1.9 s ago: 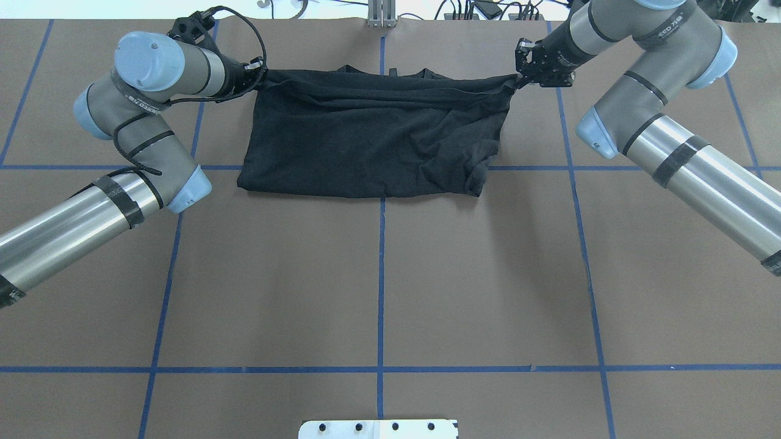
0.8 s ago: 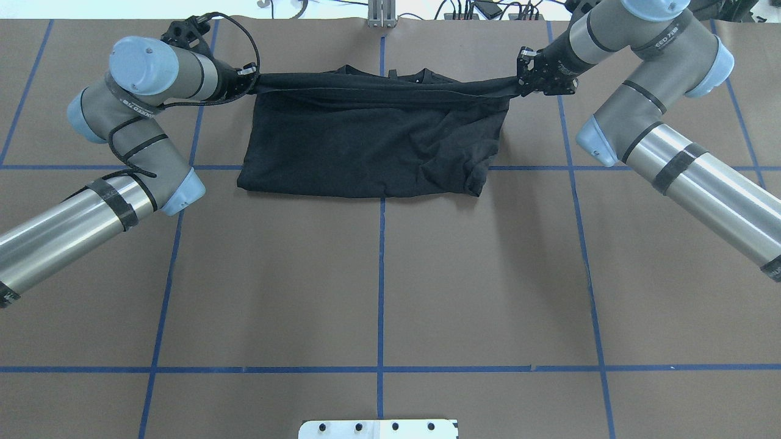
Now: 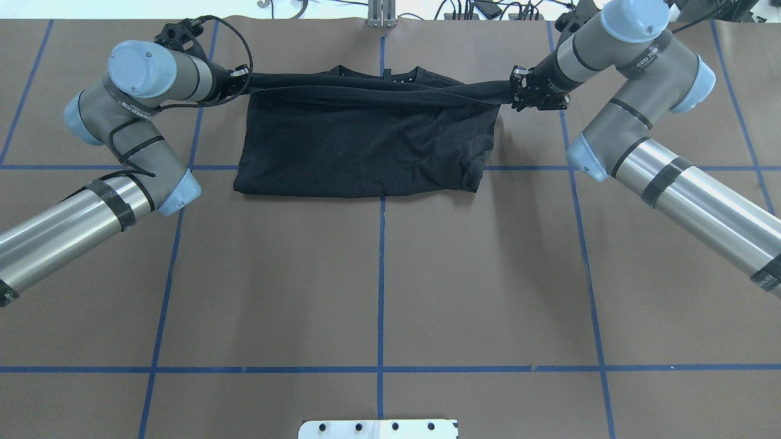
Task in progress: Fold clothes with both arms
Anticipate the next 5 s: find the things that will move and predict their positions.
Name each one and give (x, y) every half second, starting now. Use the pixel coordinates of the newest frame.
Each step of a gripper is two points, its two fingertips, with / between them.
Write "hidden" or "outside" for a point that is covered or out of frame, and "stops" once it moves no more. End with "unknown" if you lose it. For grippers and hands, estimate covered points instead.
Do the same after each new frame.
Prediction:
black T-shirt: (369, 133) (369, 133) (369, 133) (369, 133) (369, 133) (369, 133) (369, 133) (369, 133) (368, 136) (370, 165) (373, 253)
robot's left gripper: (243, 91)/(244, 90) (244, 94)/(244, 94) (245, 98)/(246, 98) (235, 105)/(247, 100) (225, 110)/(261, 96) (226, 108)/(263, 93) (223, 107)/(260, 92) (224, 107)/(261, 91) (222, 108)/(259, 93) (215, 114)/(252, 98) (206, 121)/(243, 106)
robot's right gripper: (513, 106)/(517, 108) (510, 110)/(514, 112) (505, 114)/(510, 117) (498, 106)/(525, 118) (503, 85)/(538, 102) (493, 110)/(528, 129) (470, 145)/(507, 163) (464, 165)/(493, 177) (475, 181)/(476, 182) (465, 236)/(467, 237) (405, 384)/(407, 385)

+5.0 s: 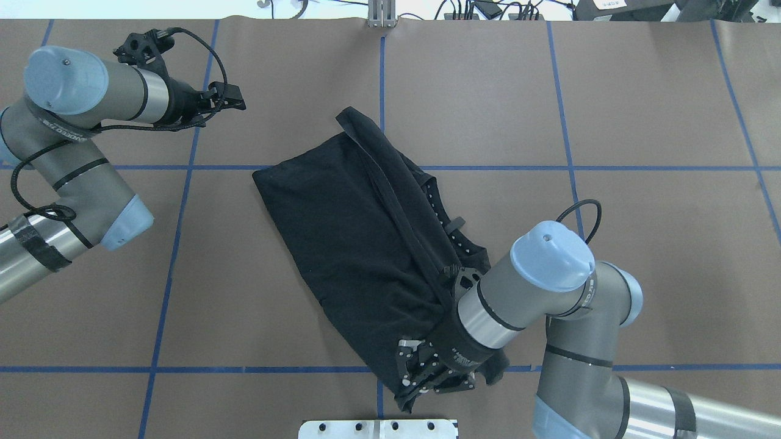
black T-shirt: (373, 252) (376, 278) (376, 280) (376, 280) (377, 281) (378, 281) (379, 282) (378, 279) (361, 243) (341, 207) (333, 195)
robot's left gripper: (207, 121)/(244, 105) (204, 126)/(241, 110) (241, 166)/(277, 148) (261, 206)/(296, 186) (254, 210)/(288, 191) (257, 209)/(287, 193) (275, 203)/(284, 198) (280, 184)/(281, 184) (287, 134)/(287, 134) (276, 93)/(276, 93) (253, 69)/(269, 62)
robot's right gripper: (407, 380)/(409, 381) (380, 397)/(397, 406) (400, 263)/(443, 294) (420, 207)/(461, 238) (420, 202)/(460, 232) (420, 202)/(460, 232) (421, 202)/(461, 233) (423, 199)/(462, 229) (427, 195)/(466, 225) (430, 193)/(469, 221) (430, 193)/(470, 218)

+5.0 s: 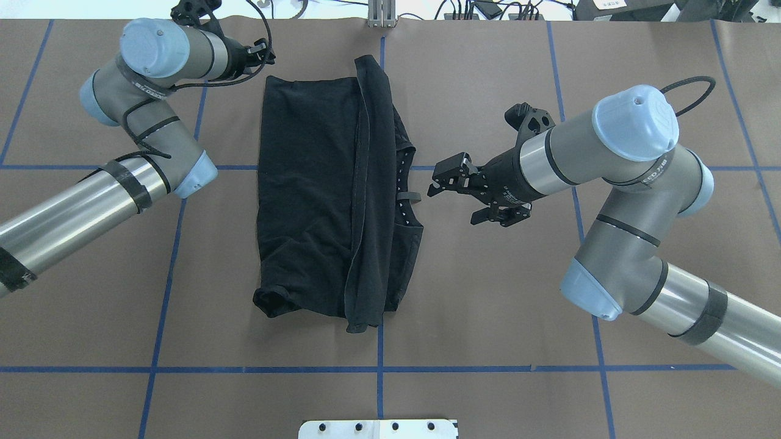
robot's left gripper: (255, 70)/(270, 63) (221, 77)/(257, 64) (212, 99)/(246, 85) (214, 103)/(246, 89) (215, 103)/(246, 89) (215, 104)/(246, 89) (215, 104)/(247, 90) (216, 109)/(250, 93) (225, 143)/(258, 124) (224, 150)/(257, 130) (224, 150)/(257, 130)
robot's right gripper: (430, 193)/(470, 218) (416, 205)/(456, 228) (370, 244)/(413, 262) (356, 277)/(373, 283) (358, 293)/(358, 293) (357, 290)/(357, 290) (371, 290)/(371, 290) (366, 281)/(367, 281) (371, 279)/(398, 289) (369, 272)/(411, 289) (367, 273)/(408, 290)

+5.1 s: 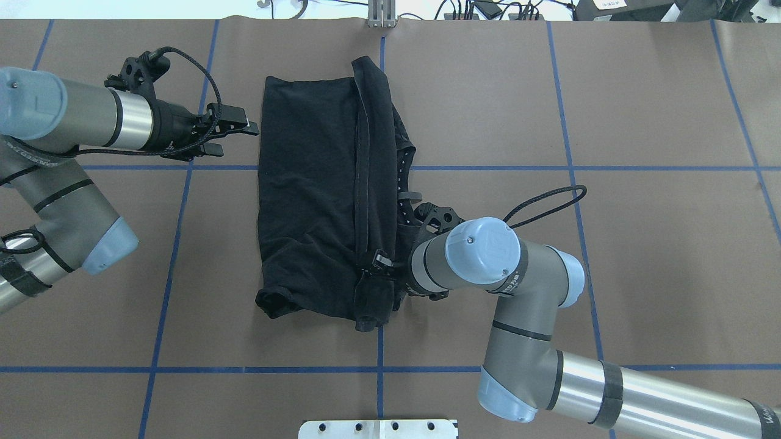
black T-shirt: (333, 195) (333, 195) (333, 195) (333, 195) (333, 195) (333, 196) (333, 196) (334, 197) (337, 201) (338, 208) (339, 214)
robot's left gripper: (224, 150)/(257, 130) (224, 150)/(257, 131) (226, 152)/(259, 133) (227, 154)/(260, 135) (229, 156)/(262, 138) (226, 197)/(259, 178) (239, 273)/(273, 254) (263, 293)/(291, 276) (278, 294)/(282, 292) (276, 310)/(276, 310) (275, 322)/(276, 322)
robot's right gripper: (366, 274)/(406, 292) (363, 286)/(404, 302) (364, 289)/(404, 305) (364, 291)/(395, 305) (375, 296)/(380, 298) (372, 294)/(376, 295) (376, 294)/(380, 296) (379, 293)/(383, 294) (389, 295)/(393, 297) (404, 300)/(407, 301) (412, 301)/(415, 303)

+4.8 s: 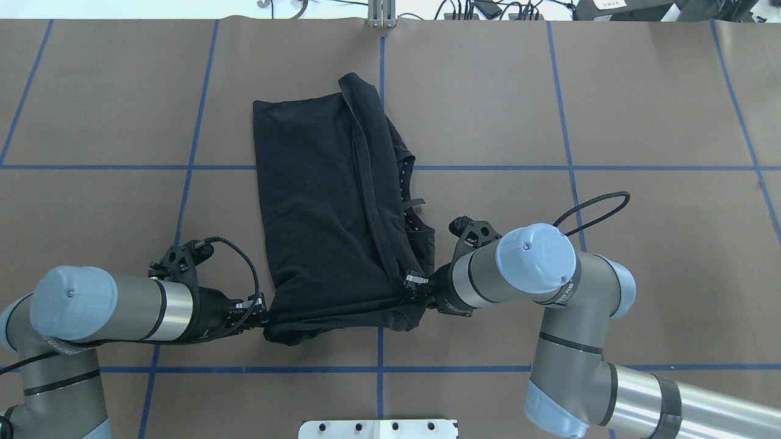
black T-shirt: (339, 213) (340, 220) (344, 245) (344, 261) (339, 247) (343, 206) (336, 196) (336, 193) (337, 192) (338, 190) (338, 185)
robot's left gripper: (274, 321)/(274, 320) (288, 323)/(289, 322) (300, 351)/(301, 350) (301, 372)/(301, 371) (276, 305)/(276, 304) (272, 214)/(273, 214) (247, 172)/(248, 171) (250, 164)/(250, 163) (255, 162)/(256, 161) (235, 166)/(264, 149) (224, 159)/(260, 137)
robot's right gripper: (413, 302)/(416, 303) (406, 301)/(410, 303) (417, 326)/(421, 328) (415, 335)/(419, 336) (405, 258)/(409, 260) (386, 185)/(389, 187) (373, 138)/(377, 140) (376, 130)/(380, 132) (370, 127)/(374, 128) (360, 111)/(390, 124) (350, 116)/(392, 137)

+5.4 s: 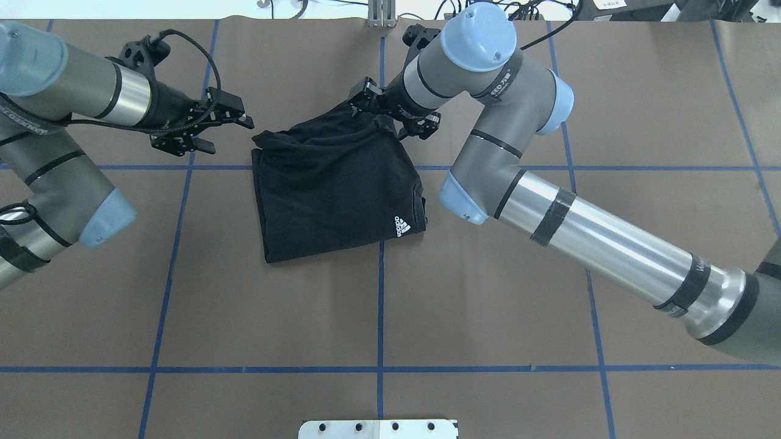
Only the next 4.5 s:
robot's left gripper: (206, 139)/(242, 116) (120, 93)/(159, 85) (17, 49)/(61, 59) outside outside outside outside outside outside outside
robot's right gripper: (369, 107)/(410, 125) (483, 65)/(525, 77) (631, 67)/(676, 63) (723, 96)/(770, 92) (770, 121)/outside outside outside outside outside outside

